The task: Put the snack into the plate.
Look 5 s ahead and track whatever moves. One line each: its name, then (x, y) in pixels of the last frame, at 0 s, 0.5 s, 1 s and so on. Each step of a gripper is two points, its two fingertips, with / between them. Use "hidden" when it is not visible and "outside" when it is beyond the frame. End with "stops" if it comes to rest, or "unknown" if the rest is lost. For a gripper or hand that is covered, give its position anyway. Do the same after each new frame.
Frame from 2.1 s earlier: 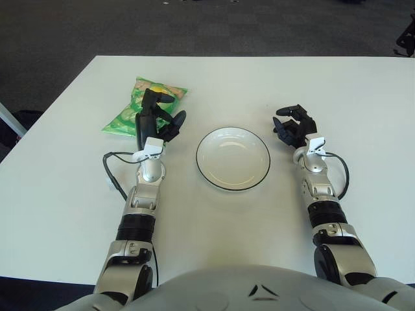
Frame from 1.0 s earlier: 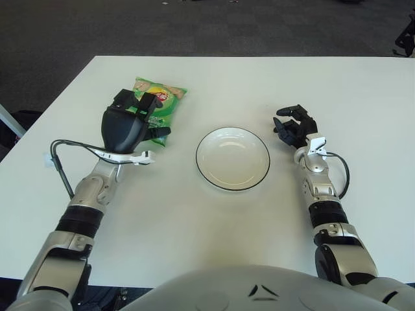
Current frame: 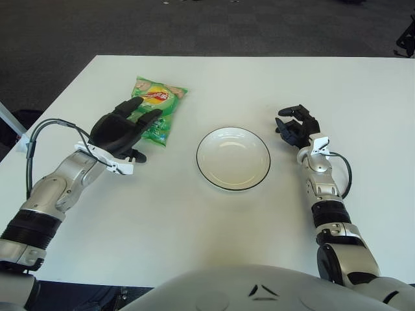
green bag of chips: (148, 110) (148, 110) (148, 110) (151, 106) (151, 105) (151, 104) (150, 103) (146, 103) (142, 102) (145, 103) (153, 104)
left gripper: (145, 159)/(161, 111) (141, 162)/(158, 109) (146, 143)/(147, 94) (150, 136)/(145, 89) (151, 136)/(151, 91) (152, 136)/(158, 93) (153, 134)/(160, 95) (153, 132)/(155, 98) (152, 130)/(150, 101) (155, 130)/(151, 103) (159, 131)/(156, 105)

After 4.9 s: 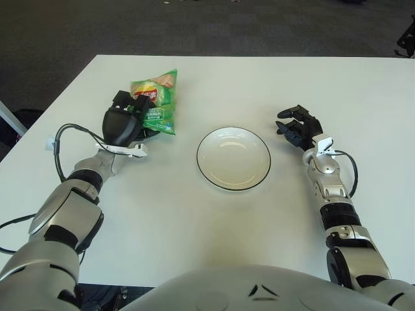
green bag of chips: (151, 104) (163, 100) (180, 92) (205, 100) (222, 111) (235, 125) (235, 132) (234, 140) (235, 139) (236, 136) (238, 133)
left gripper: (159, 132)/(154, 106) (161, 129)/(164, 103) (164, 121)/(174, 99) (182, 126)/(195, 109) (196, 134)/(212, 119) (208, 143)/(227, 128) (208, 152)/(229, 131) (203, 158)/(239, 124) (202, 152)/(238, 118) (202, 144)/(234, 114) (202, 136)/(230, 109)

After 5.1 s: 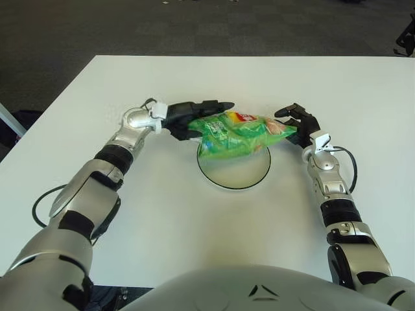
green bag of chips: (238, 133) (237, 141) (236, 145) stops
left gripper: (202, 135)/(229, 108) (129, 111)/(192, 75) (86, 92)/(171, 65) (106, 87)/(170, 81) (141, 93)/(166, 84) (160, 97)/(174, 90) (179, 101)/(181, 97) (179, 104)/(179, 100) (175, 107)/(174, 102) (171, 110)/(170, 105) (170, 110)/(169, 105)

